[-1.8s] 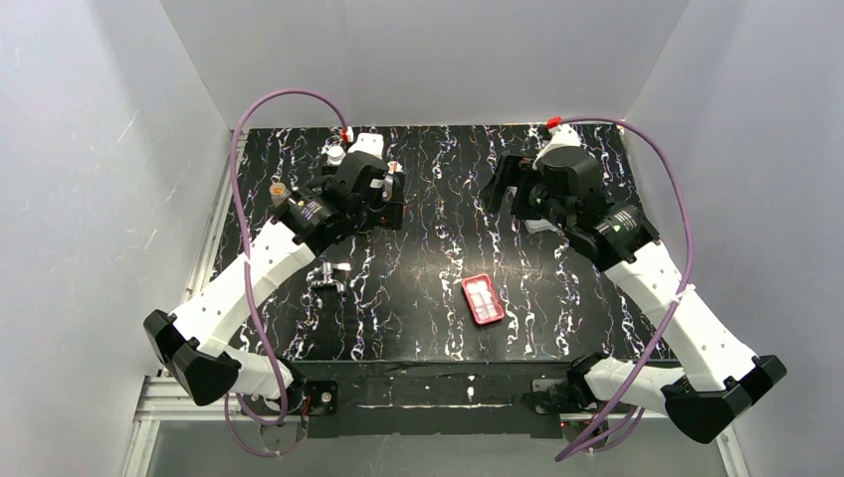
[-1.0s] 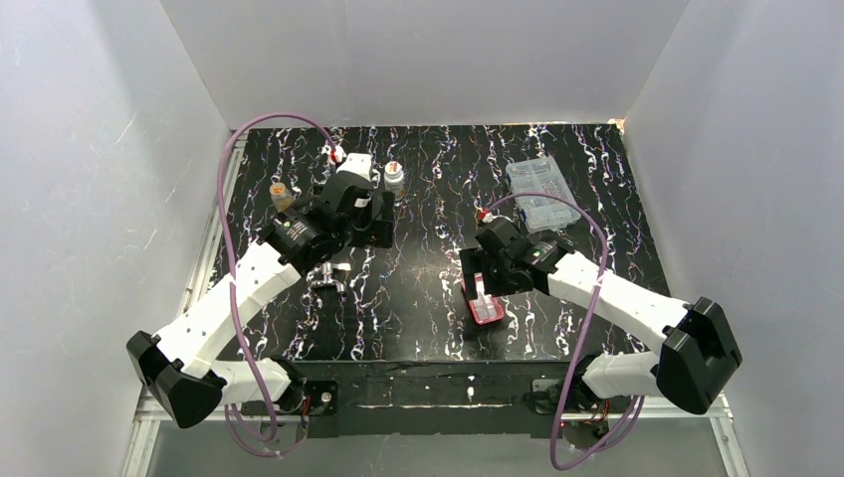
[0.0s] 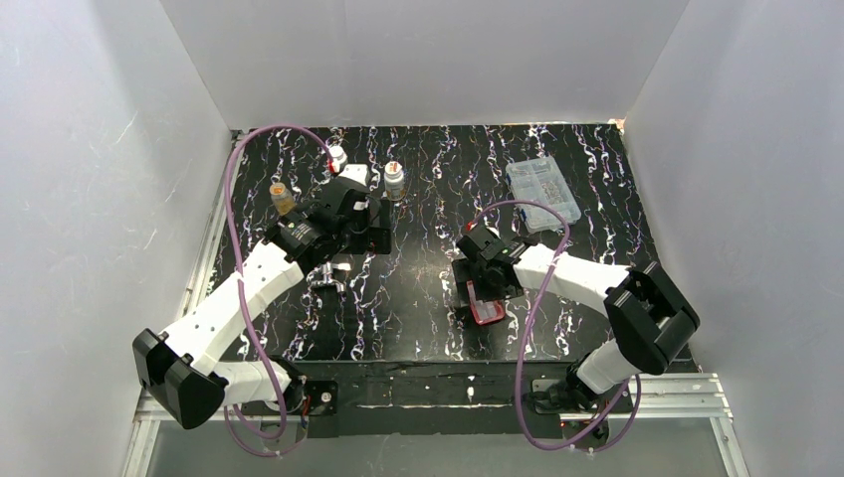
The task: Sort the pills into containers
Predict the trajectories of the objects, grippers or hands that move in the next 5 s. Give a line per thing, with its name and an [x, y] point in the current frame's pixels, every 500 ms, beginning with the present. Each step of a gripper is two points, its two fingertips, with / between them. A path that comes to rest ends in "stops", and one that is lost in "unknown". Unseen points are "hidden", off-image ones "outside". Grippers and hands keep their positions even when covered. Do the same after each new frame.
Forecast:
red pill box with clear lid: [484, 300] [479, 301] [471, 302] [461, 300] [457, 299] [457, 300] [455, 301] [450, 301] stops
robot's left gripper: [349, 236]/[389, 240] [355, 247]/[393, 249] [378, 277]/[408, 275] [395, 292]/[418, 288] [418, 293]/[437, 288] [423, 294]/[442, 288] [432, 294]/[446, 288] [435, 295]/[436, 294] [432, 290]/[433, 290] [426, 295]/[428, 295] [432, 288]/[435, 288]
robot's right gripper: [466, 304]/[502, 297] [468, 304]/[495, 299] [457, 302]/[485, 297] [451, 297]/[476, 300] [445, 298]/[469, 303] [444, 293]/[468, 298] [444, 298]/[466, 303] [441, 296]/[463, 301] [447, 293]/[472, 298] [457, 295]/[485, 301] [464, 290]/[481, 293]

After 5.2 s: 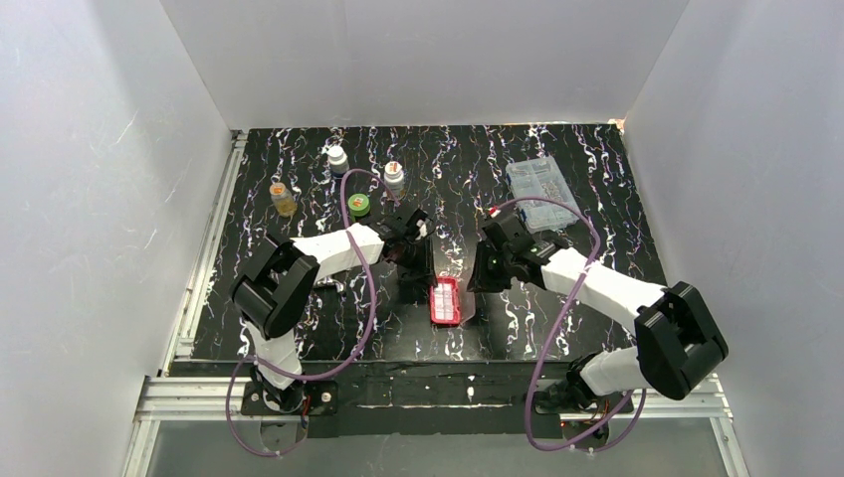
red pill box with clear lid: [447, 300] [450, 293] [462, 283] stops
green pill bottle: [360, 211] [360, 211] [360, 211] hidden hidden [361, 215] [365, 217] [384, 252] [409, 290] stops
robot's left gripper: [432, 286]/[438, 285] [429, 274]/[444, 273] [411, 256]/[431, 254] [397, 252]/[419, 251] [343, 215]/[378, 207] [347, 215]/[381, 213] [357, 211]/[374, 211] [387, 251]/[404, 255] [400, 285]/[424, 293] [377, 248]/[416, 255] [307, 252]/[343, 239]
robot's right gripper: [469, 287]/[474, 288] [476, 280]/[478, 280] [486, 271]/[489, 271] [479, 269]/[496, 271] [463, 236]/[499, 238] [463, 233]/[499, 235] [465, 237]/[502, 239] [466, 247]/[502, 248] [464, 257]/[499, 258] [461, 259]/[498, 259] [410, 272]/[445, 260]

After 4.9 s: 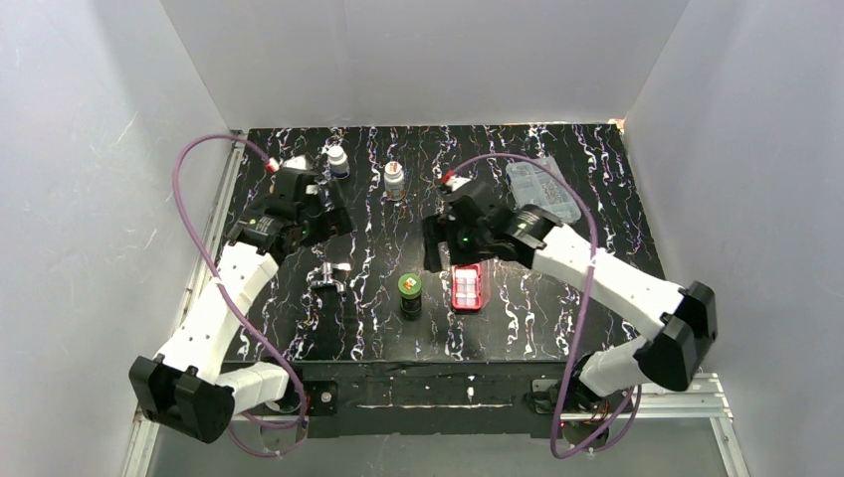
green pill bottle: [410, 291] [410, 291] [410, 291] [410, 291] [417, 283] [436, 261] stops
robot's left gripper: [314, 234]/[352, 224] [302, 257]/[337, 243] [307, 259]/[342, 245] [315, 265]/[349, 253] [331, 263]/[361, 255] [392, 249]/[414, 271] [434, 251]/[442, 288] [445, 266]/[449, 295] [444, 263]/[450, 282] [437, 255]/[446, 274] [438, 258]/[446, 278]
robot's right gripper: [425, 265]/[461, 256] [401, 290]/[435, 273] [398, 296]/[428, 280] [402, 294]/[422, 283] [405, 291]/[424, 282] [441, 250]/[460, 246] [440, 260]/[456, 255] [440, 261]/[454, 255] [435, 258]/[459, 251] stops

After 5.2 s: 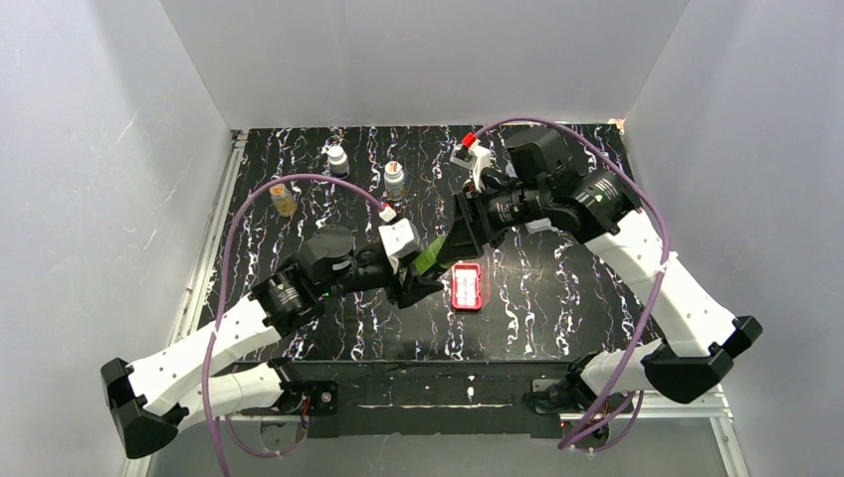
green pill bottle: [433, 260] [441, 278] [439, 262] [439, 259] [432, 265] [439, 279] [431, 259] stops
robot's left gripper: [440, 265]/[446, 285] [447, 284]/[449, 305] [438, 259]/[447, 278] [435, 250]/[445, 268] [438, 267]/[446, 287] [450, 286]/[451, 309] [437, 250]/[446, 271] [437, 246]/[447, 266] [442, 254]/[452, 277] [450, 265]/[457, 284] [437, 253]/[447, 271]
robot's right gripper: [438, 256]/[449, 246] [431, 255]/[447, 232] [438, 236]/[467, 236] [436, 246]/[457, 249] [440, 260]/[452, 256] [440, 261]/[446, 237] [432, 249]/[454, 245] [431, 248]/[445, 249] [433, 256]/[448, 253] [435, 265]/[452, 258] [435, 246]/[459, 244]

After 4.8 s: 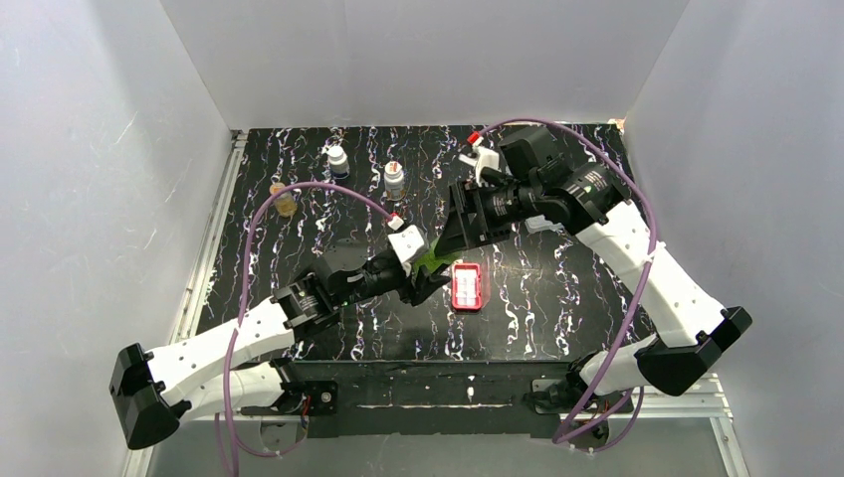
robot's left gripper: [442, 258]/[451, 276] [436, 251]/[446, 271] [443, 261]/[451, 280] [457, 281]/[459, 302] [448, 264]/[455, 285] [436, 244]/[446, 264] [429, 241]/[441, 259] [434, 249]/[445, 268] [449, 266]/[455, 287] [455, 278]/[458, 300] [444, 246]/[453, 267]
robot's right gripper: [435, 252]/[460, 247] [432, 246]/[452, 246] [437, 250]/[451, 246] [448, 265]/[450, 250] [437, 247]/[455, 227] [423, 240]/[445, 237] [423, 241]/[446, 239] [432, 246]/[447, 243] [443, 258]/[448, 244] [443, 260]/[445, 232] [437, 245]/[456, 231]

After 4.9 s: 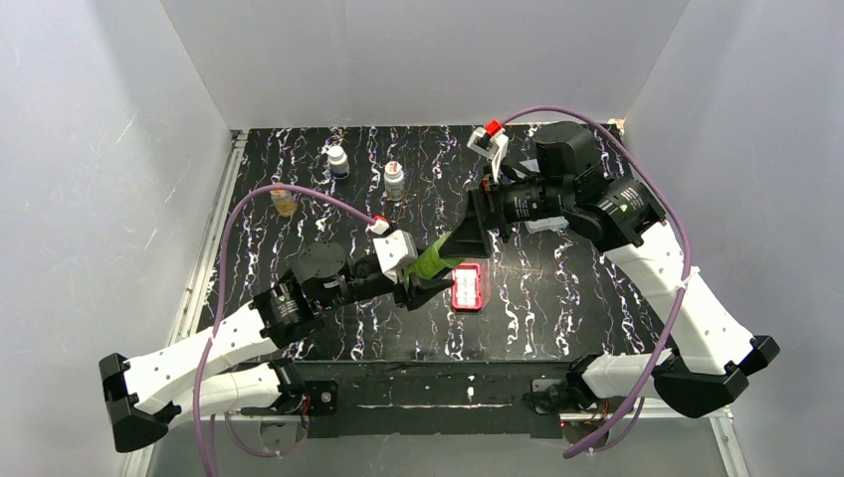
robot's left gripper: [448, 256]/[455, 279] [441, 238]/[451, 259] [433, 237]/[445, 257] [437, 249]/[447, 270] [442, 261]/[450, 284] [446, 267]/[452, 290] [433, 240]/[445, 261] [429, 233]/[441, 253] [429, 242]/[441, 262] [431, 258]/[440, 280] [434, 266]/[441, 290]
robot's right gripper: [439, 249]/[454, 228] [428, 236]/[451, 234] [435, 235]/[451, 235] [434, 241]/[446, 234] [439, 250]/[442, 236] [439, 248]/[445, 220] [433, 227]/[456, 219] [431, 231]/[450, 231] [434, 236]/[448, 233] [434, 249]/[438, 237] [438, 246]/[443, 224]

